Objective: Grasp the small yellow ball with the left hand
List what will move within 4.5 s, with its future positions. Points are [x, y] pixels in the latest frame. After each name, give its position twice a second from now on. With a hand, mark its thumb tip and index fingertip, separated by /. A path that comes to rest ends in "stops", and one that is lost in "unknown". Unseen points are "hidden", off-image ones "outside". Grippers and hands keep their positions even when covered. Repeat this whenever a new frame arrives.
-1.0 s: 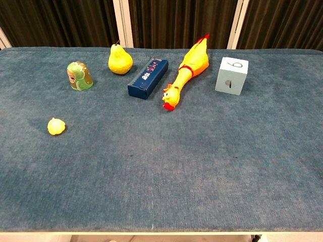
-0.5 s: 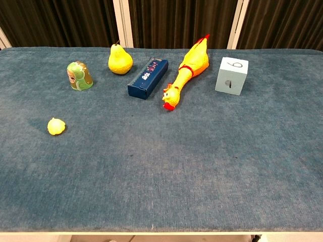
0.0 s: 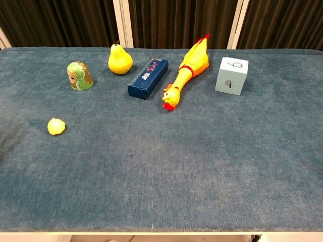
small yellow ball: [57, 127] [57, 127] [57, 127] [57, 127] [57, 127] [57, 127] [57, 126] [56, 118] [40, 70] [21, 12]
left robot hand: outside [5, 127]/[32, 86] [22, 130]/[46, 98] [35, 135]/[54, 110] [50, 133]/[63, 115] [50, 131]/[60, 118] [51, 131]/[58, 119] [50, 122]/[55, 110] [32, 74]/[37, 60] [10, 16]/[15, 0]

